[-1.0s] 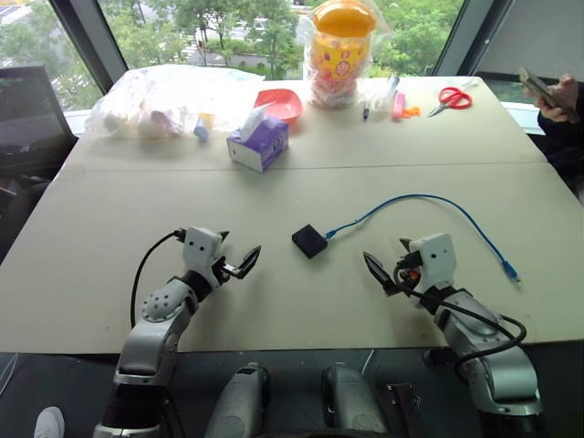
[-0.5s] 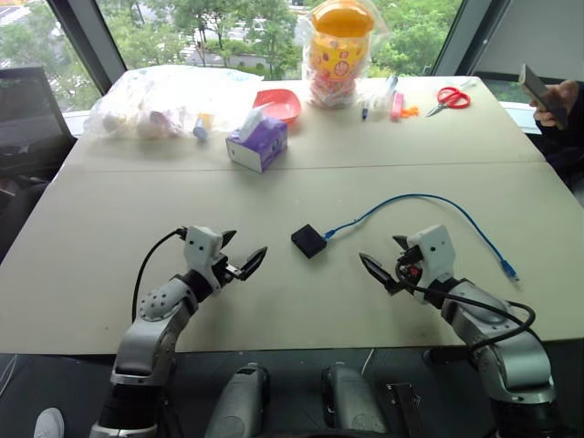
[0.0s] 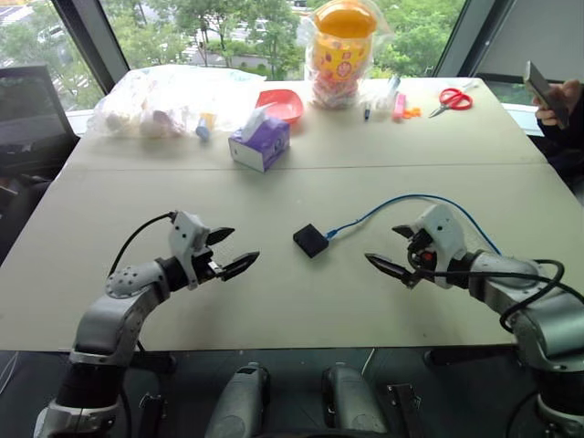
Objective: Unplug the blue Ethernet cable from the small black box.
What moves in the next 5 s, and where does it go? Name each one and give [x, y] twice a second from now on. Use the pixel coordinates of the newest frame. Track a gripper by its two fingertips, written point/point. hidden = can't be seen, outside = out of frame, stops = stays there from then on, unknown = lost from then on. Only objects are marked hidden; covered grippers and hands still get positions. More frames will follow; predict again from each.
small black box: [309, 241] [309, 241] [309, 241] [293, 231] [287, 189] [282, 178] [283, 185] [283, 192] [282, 203] stops
blue Ethernet cable: [429, 196] [429, 196] [429, 196] [420, 203] [415, 210] [412, 206] [413, 210] [415, 216] stops
left gripper: [235, 229]/[260, 252] [235, 212]/[257, 236] [229, 213]/[254, 235] [233, 199]/[258, 221] [278, 177]/[293, 193] [284, 181]/[291, 187] [287, 187]/[292, 193] [291, 195]/[292, 204] [290, 205]/[291, 216] stops
right gripper: [391, 228]/[364, 254] [362, 211]/[356, 245] [329, 215]/[332, 245] [317, 227]/[318, 233] [313, 193]/[313, 187] [309, 185]/[308, 178] [310, 197]/[309, 192] [316, 203]/[307, 224] [308, 206]/[303, 214] [303, 206]/[298, 214] [302, 207]/[298, 214]

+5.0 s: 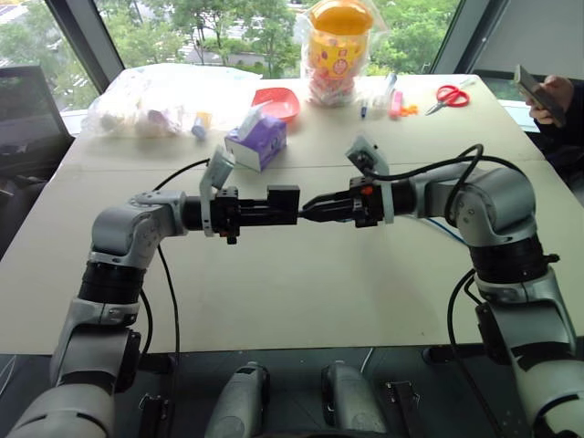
small black box: [283, 204] [283, 206] [284, 201] [285, 205] [285, 207] [283, 210] [271, 216] [280, 220] [294, 218] stops
blue Ethernet cable: [415, 216] [415, 217] [417, 218] [417, 222] [416, 224] [415, 228] [419, 227] [431, 226] [433, 225] [425, 225] [422, 224]
left gripper: [290, 207]/[291, 217] [291, 209]/[292, 219] [292, 204]/[293, 214] [293, 209]/[294, 219] [293, 211]/[294, 221] [291, 214]/[292, 224] [279, 220]/[279, 231] [286, 219]/[288, 230] [292, 213]/[301, 227] [284, 209]/[300, 232] [278, 208]/[298, 233]
right gripper: [302, 207]/[298, 214] [301, 211]/[297, 218] [304, 217]/[300, 227] [310, 210]/[304, 222] [306, 214]/[301, 224] [305, 217]/[299, 225] [316, 217]/[311, 225] [345, 193]/[342, 198] [373, 181]/[358, 185] [384, 180]/[371, 183] [388, 179]/[377, 182]

